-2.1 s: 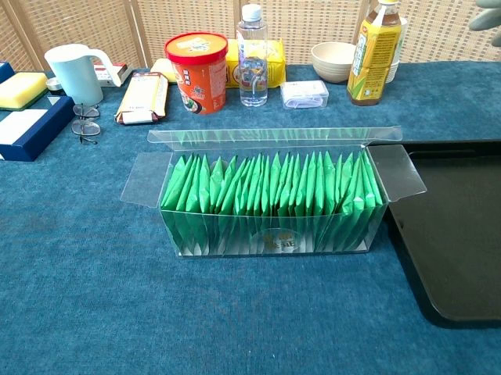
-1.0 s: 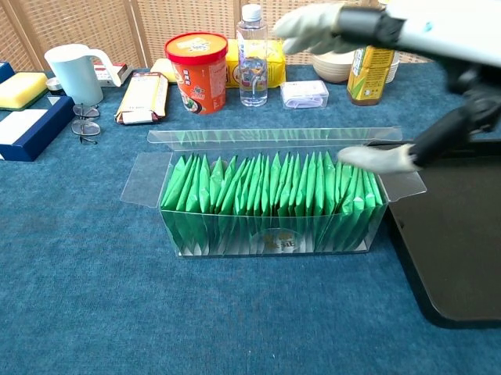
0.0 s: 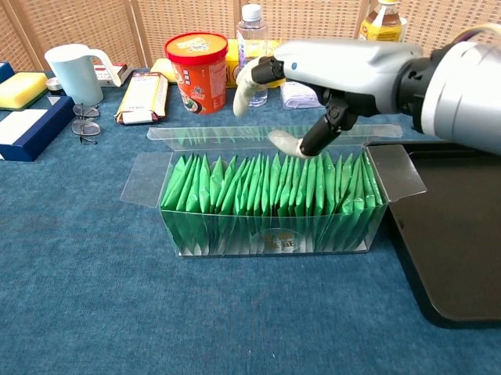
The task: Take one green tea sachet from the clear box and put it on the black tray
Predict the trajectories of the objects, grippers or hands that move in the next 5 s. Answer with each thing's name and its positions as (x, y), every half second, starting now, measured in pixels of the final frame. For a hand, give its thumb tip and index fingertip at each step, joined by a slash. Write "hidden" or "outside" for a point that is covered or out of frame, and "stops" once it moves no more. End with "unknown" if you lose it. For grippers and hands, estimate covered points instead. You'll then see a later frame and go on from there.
clear plastic box with hinged lid: (273, 195) (275, 190) (276, 185) stops
five-fingered robot hand: (270, 135)/(238, 113) (277, 117)/(259, 125) (279, 102)/(268, 119) (280, 91)/(268, 103) (287, 98)/(258, 81) (284, 118)/(247, 73) (273, 128)/(213, 62) (290, 164)/(218, 112) (301, 185)/(229, 147) (299, 187)/(227, 153) (291, 186)/(222, 153)

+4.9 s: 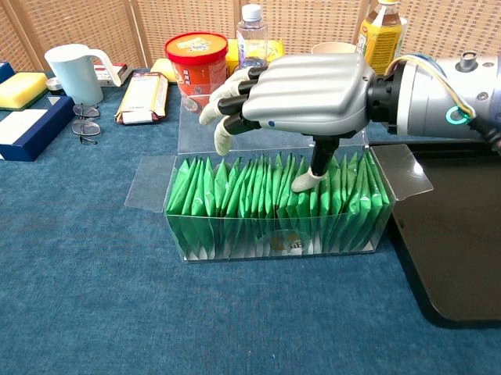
green tea sachet: (287, 199) (278, 195) (276, 187) (275, 184) (274, 184) (280, 169) (328, 116) (407, 74) (468, 108) (465, 172) (465, 184)
five-fingered robot hand: (293, 187)/(222, 153) (282, 179)/(223, 152) (275, 165)/(229, 148) (272, 162)/(256, 161) (271, 163)/(265, 164) (279, 145)/(272, 146) (336, 82)/(328, 79) (423, 33)/(414, 28) (487, 60)/(475, 54) (499, 69)/(465, 49) outside

